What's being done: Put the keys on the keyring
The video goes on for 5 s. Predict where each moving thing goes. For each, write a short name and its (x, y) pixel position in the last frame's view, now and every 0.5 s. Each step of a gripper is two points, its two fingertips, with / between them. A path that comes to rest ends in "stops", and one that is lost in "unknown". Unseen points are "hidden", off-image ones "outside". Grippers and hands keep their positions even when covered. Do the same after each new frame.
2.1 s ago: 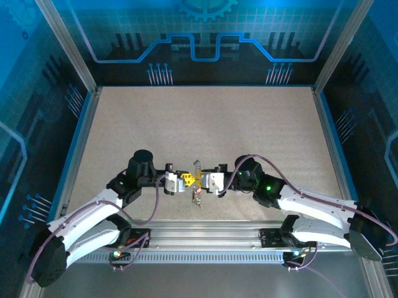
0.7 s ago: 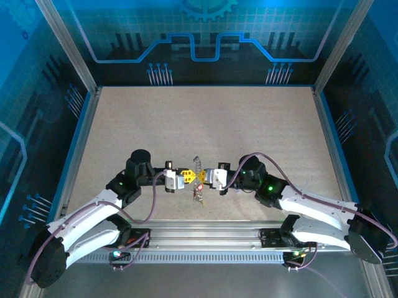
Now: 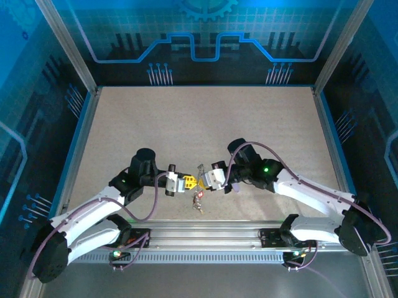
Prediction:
large metal keyring with keys: (199, 188) (200, 184) (201, 181) stops
robot's left gripper: (197, 182)/(197, 183) (198, 180)/(198, 181) (198, 173)/(198, 174) (198, 171)/(198, 171) (198, 171)/(198, 171) (196, 170)/(197, 177) (197, 175)/(197, 182) (199, 175)/(198, 181) (200, 175)/(200, 176) (199, 178)/(199, 179) (200, 180)/(200, 180)
robot's right gripper: (200, 185)/(200, 184) (201, 184)/(200, 181) (201, 178)/(201, 173) (200, 171)/(200, 171) (200, 171)/(201, 171) (203, 177)/(203, 176) (204, 178)/(204, 178) (203, 177)/(203, 177) (204, 176)/(204, 176) (203, 180)/(203, 179) (204, 182)/(204, 181)

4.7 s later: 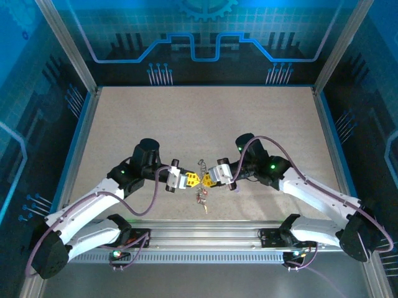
large metal keyring with keys: (202, 184) (203, 181) (203, 176) (201, 175) (202, 176) (203, 176) (202, 177) (202, 177) (202, 180) (202, 184) (201, 187)
robot's left gripper: (199, 180)/(199, 181) (201, 176)/(200, 176) (200, 171)/(200, 171) (199, 170)/(199, 170) (199, 169)/(200, 169) (200, 170)/(200, 170) (199, 171)/(199, 172) (199, 172)/(199, 172) (194, 170)/(195, 175) (197, 183)/(196, 190) (199, 179)/(198, 186)
robot's right gripper: (203, 183)/(203, 182) (206, 181)/(205, 175) (207, 170)/(207, 165) (204, 170)/(205, 165) (204, 173)/(204, 168) (205, 177)/(205, 171) (204, 176)/(204, 170) (202, 172)/(202, 172) (204, 178)/(204, 177) (204, 180)/(204, 179) (203, 184)/(203, 183)

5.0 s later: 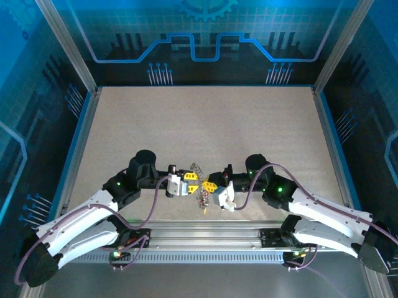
large metal keyring with keys: (201, 187) (202, 184) (203, 181) (204, 177) (208, 172) (206, 178) (204, 185) (204, 185) (203, 184) stops
robot's left gripper: (199, 179)/(198, 186) (199, 179)/(199, 183) (200, 176)/(200, 176) (201, 173)/(201, 177) (198, 173)/(199, 183) stops
robot's right gripper: (203, 184)/(203, 183) (202, 182)/(202, 181) (203, 176)/(203, 175) (205, 173)/(205, 172) (208, 167)/(208, 166) (206, 172)/(206, 172) (205, 179)/(205, 178) stops

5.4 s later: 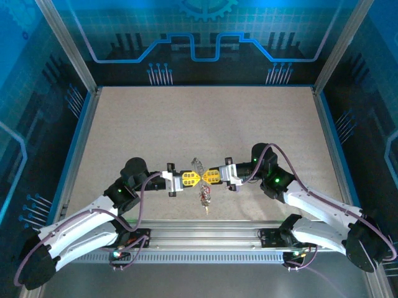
large metal keyring with keys: (202, 183) (200, 179) (199, 178) (199, 176) (199, 175) (198, 173) (199, 174) (200, 176) (201, 177) (202, 180) (202, 185)
robot's left gripper: (200, 178)/(200, 178) (198, 172)/(198, 173) (197, 173)/(197, 173) (198, 176)/(198, 176) (198, 174)/(198, 174) (197, 171)/(197, 171) (197, 169)/(197, 169) (198, 167)/(198, 168) (199, 171)/(199, 171) (199, 176)/(199, 176) (200, 181)/(200, 181)
robot's right gripper: (203, 177)/(203, 177) (202, 172)/(202, 169) (203, 173)/(203, 169) (204, 179)/(203, 175) (203, 172)/(203, 172) (197, 166)/(198, 164) (204, 168)/(205, 161) (206, 172)/(206, 165) (205, 177)/(205, 170) (206, 180)/(205, 174) (205, 183)/(204, 178)

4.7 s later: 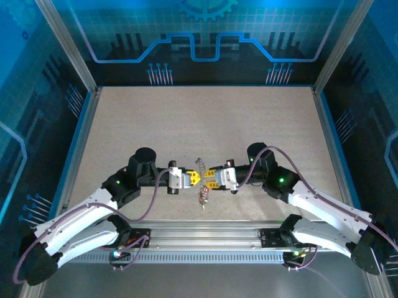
large metal keyring with keys: (202, 182) (201, 187) (202, 185) (202, 183) (201, 177) (200, 166) stops
robot's left gripper: (200, 178)/(200, 178) (200, 182)/(200, 182) (200, 183)/(200, 183) (200, 184)/(200, 184) (199, 173)/(199, 173) (198, 166)/(199, 175) (193, 160)/(196, 170) (196, 159)/(197, 164) stops
robot's right gripper: (205, 182)/(205, 176) (205, 185)/(204, 179) (205, 187)/(203, 183) (204, 184)/(204, 183) (202, 168)/(202, 168) (202, 161)/(202, 160) stops

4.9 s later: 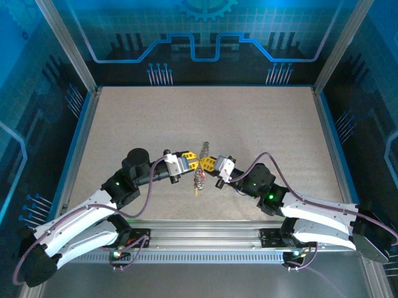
large metal keyring with keys: (201, 167) (203, 165) (201, 165) (198, 167) (198, 169) (199, 172) (199, 173) (200, 174) stops
robot's left gripper: (197, 157)/(199, 161) (199, 156)/(199, 158) (198, 158)/(198, 158) (196, 162)/(196, 162) (194, 163)/(195, 164) (192, 159)/(194, 166) (197, 165)/(198, 170) (198, 169)/(198, 170) (196, 171)/(196, 171) stops
robot's right gripper: (201, 160)/(202, 160) (203, 159)/(203, 159) (202, 160)/(202, 159) (199, 163)/(200, 161) (197, 164)/(197, 164) (200, 167)/(200, 167) (200, 167)/(200, 167) (200, 170)/(200, 169) (199, 172)/(200, 169) (200, 173)/(200, 173) (199, 174)/(199, 174)

